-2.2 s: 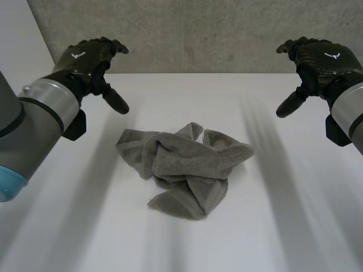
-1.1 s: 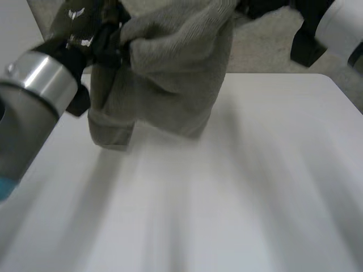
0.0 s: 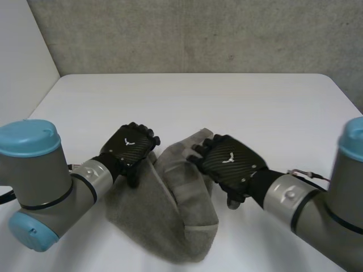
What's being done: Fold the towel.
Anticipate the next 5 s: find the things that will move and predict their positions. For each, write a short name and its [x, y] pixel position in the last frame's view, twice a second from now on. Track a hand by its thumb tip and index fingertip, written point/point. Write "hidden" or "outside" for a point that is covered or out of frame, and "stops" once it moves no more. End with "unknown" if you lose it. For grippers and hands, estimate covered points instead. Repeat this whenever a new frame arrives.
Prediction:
gray towel: [167, 198] [164, 193] [160, 187] [161, 85] [158, 137] [160, 176] [158, 131] [154, 57] [169, 101] [172, 134] [173, 142]
left robot hand: [134, 185]/[158, 142] [134, 181]/[153, 147] [133, 177]/[147, 152] [95, 72]/[102, 51] [93, 125]/[100, 104] [98, 166]/[105, 144] outside outside [74, 100]/[81, 82] [89, 156]/[98, 132] [84, 144]/[92, 123]
right robot hand: [232, 207]/[188, 158] [206, 194]/[176, 161] [180, 180]/[164, 164] [238, 65]/[224, 42] [252, 133]/[240, 113] [249, 173]/[237, 156] outside outside [269, 106]/[256, 87] [284, 151]/[274, 136] [291, 145]/[279, 131]

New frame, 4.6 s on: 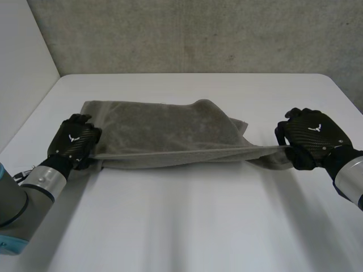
gray towel: [173, 136] [173, 143] [173, 151] [171, 130] [175, 119] [192, 143] [188, 158] stops
left robot hand: [90, 162]/[99, 136] [82, 139]/[90, 120] [75, 117]/[80, 104] [80, 112]/[85, 98] [78, 112]/[84, 98] [69, 128]/[77, 113] [94, 130]/[103, 115] [102, 131]/[111, 108] [88, 126]/[101, 87] [83, 127]/[96, 84] [95, 148]/[106, 100]
right robot hand: [288, 154]/[279, 140] [292, 143]/[279, 129] [296, 131]/[280, 118] [288, 126]/[275, 113] [294, 121]/[283, 107] [326, 123]/[314, 110] [297, 137]/[285, 125] [289, 141]/[275, 117] [291, 129]/[275, 86] [297, 154]/[279, 104] [295, 185]/[279, 154]

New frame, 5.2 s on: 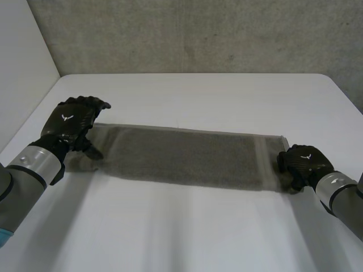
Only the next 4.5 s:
gray towel: [185, 158] [206, 161] [216, 167] [190, 168] [191, 169] [192, 170] [180, 173] [178, 180] [179, 181] [181, 182]
left robot hand: [102, 158]/[110, 107] [100, 161]/[108, 110] [99, 162]/[106, 110] [105, 163]/[115, 110] [121, 166]/[132, 113] [136, 169]/[150, 116] [124, 162]/[133, 108] [138, 150]/[149, 93] [159, 200]/[171, 147] [150, 219]/[160, 168]
right robot hand: [293, 187]/[280, 168] [319, 159]/[310, 145] [268, 149]/[257, 135] [155, 186]/[143, 171] [209, 189]/[197, 175] [263, 193]/[251, 178] [173, 178]/[155, 158] [205, 196]/[169, 147] [212, 208]/[193, 155] [216, 205]/[202, 156]

